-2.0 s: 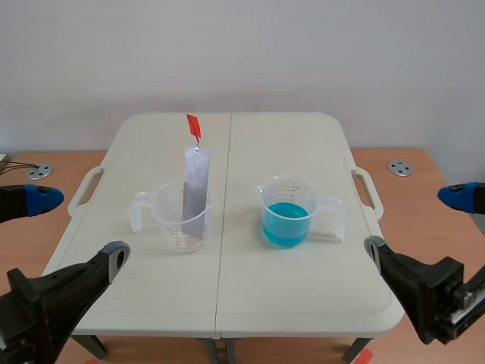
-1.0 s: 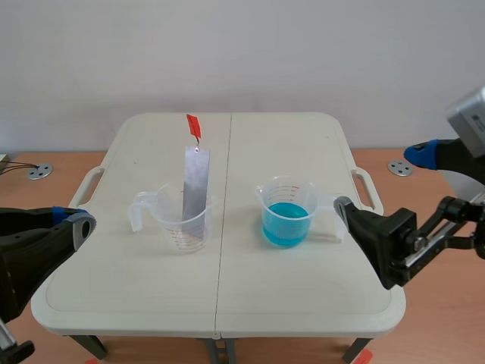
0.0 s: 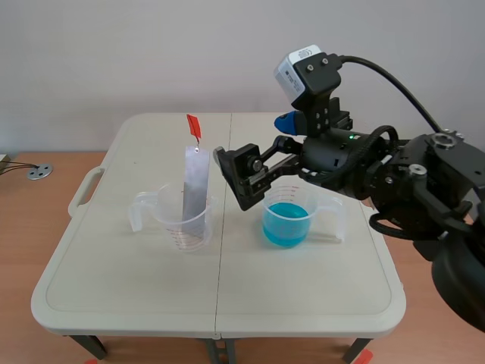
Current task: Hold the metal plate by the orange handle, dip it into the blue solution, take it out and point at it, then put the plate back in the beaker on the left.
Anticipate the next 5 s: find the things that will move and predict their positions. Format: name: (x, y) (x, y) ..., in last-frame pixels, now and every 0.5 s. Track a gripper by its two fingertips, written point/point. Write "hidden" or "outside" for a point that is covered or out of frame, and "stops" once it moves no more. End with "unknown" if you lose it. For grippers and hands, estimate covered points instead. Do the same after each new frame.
metal plate with orange handle: (196, 187) (196, 187) (196, 187) (196, 187) (188, 185) (181, 184) (171, 182) (171, 148) (187, 106) (233, 74) (293, 80)
robot's left gripper: outside outside outside outside outside outside outside outside outside outside (16, 313)/(16, 313)
robot's right gripper: (226, 148)/(282, 124) (190, 146)/(242, 124) (169, 138)/(221, 117) (176, 136)/(210, 123) (189, 128)/(196, 126) (174, 127)/(175, 126) (161, 124)/(162, 123) (162, 85)/(163, 84) (181, 23)/(183, 22) outside outside

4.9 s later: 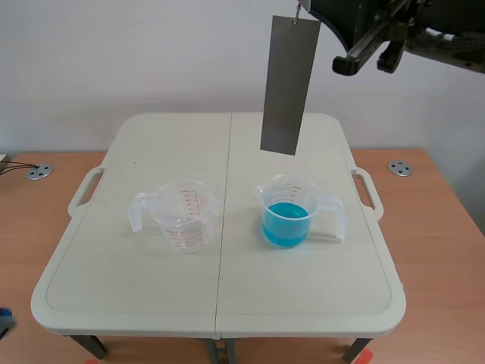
metal plate with orange handle: (288, 79) (315, 83) (315, 86) (315, 89) (315, 89) (316, 88) (316, 88) (316, 88) (316, 87) (317, 101) (311, 119)
robot's left gripper: (7, 346)/(7, 346) (82, 208)/(82, 208) (171, 187)/(171, 187) (236, 175)/(236, 175) (271, 174)/(271, 174) (271, 167)/(271, 167) (269, 168)/(269, 168) (196, 173)/(196, 173) (111, 227)/(111, 227) (7, 323)/(7, 323) outside
robot's right gripper: outside outside outside outside outside outside outside outside outside (341, 16)/(342, 15) (334, 41)/(336, 40)

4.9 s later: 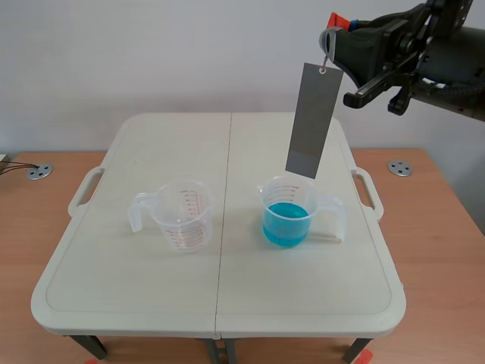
metal plate with orange handle: (313, 114) (305, 138) (298, 161) (301, 182) stops
robot's right gripper: (336, 34)/(337, 33) (321, 66)/(322, 65) (314, 97)/(316, 97) (317, 131)/(319, 130) (320, 138)/(321, 138) (320, 139)/(321, 138) (320, 139)/(321, 138) (320, 139)/(321, 138) (320, 139)/(321, 138) (320, 139)/(321, 138) (314, 137)/(316, 136)

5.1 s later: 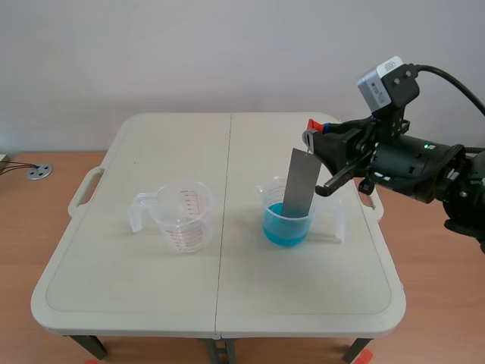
metal plate with orange handle: (300, 184) (296, 157) (290, 133) (299, 105) (289, 89) stops
robot's left gripper: outside outside outside (7, 317)/(7, 317) (76, 218)/(76, 218) (157, 189)/(157, 189) (217, 183)/(217, 183) (244, 176)/(244, 176) (248, 172)/(248, 172) (249, 171)/(249, 171) (186, 185)/(186, 185)
robot's right gripper: (313, 131)/(315, 130) (310, 97)/(311, 96) (303, 65)/(304, 64) (311, 27)/(313, 26) outside outside stops

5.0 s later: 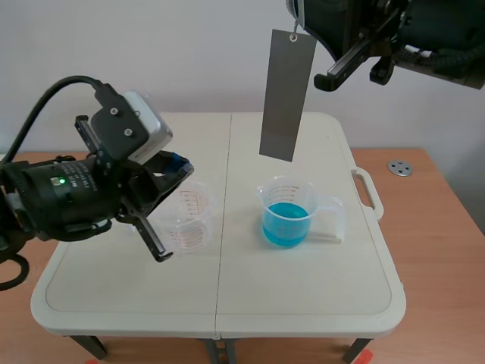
metal plate with orange handle: (286, 88) (286, 88) (284, 74) (283, 60) (237, 60) (185, 69) (160, 91) (164, 107) (167, 123) (170, 137) (171, 150)
robot's left gripper: (186, 185)/(186, 185) (85, 256)/(85, 256) outside outside outside outside stops
robot's right gripper: outside outside outside outside outside outside outside (159, 33)/(161, 33) (159, 51)/(161, 50) (161, 55)/(162, 55) (162, 80)/(164, 79)

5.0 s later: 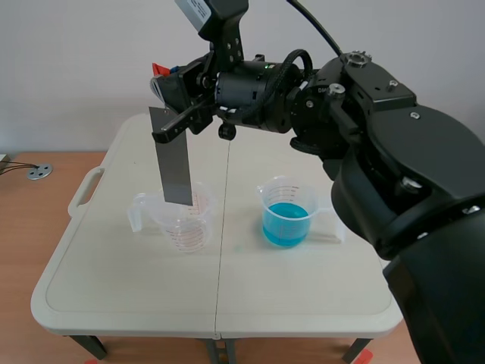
metal plate with orange handle: (171, 150) (178, 179) (183, 195) (187, 198) (192, 195) (196, 192) stops
robot's left gripper: outside outside outside outside outside outside (27, 233)/(84, 283) (88, 175)/(151, 224) (110, 172)/(178, 217) stops
robot's right gripper: (162, 80)/(164, 79) (172, 117)/(173, 116) (179, 142)/(180, 142) (175, 149)/(187, 142) (157, 158)/(208, 130) (194, 132)/(246, 109) (247, 158)/(305, 127) (298, 185)/(360, 148) (338, 214)/(399, 175) stops

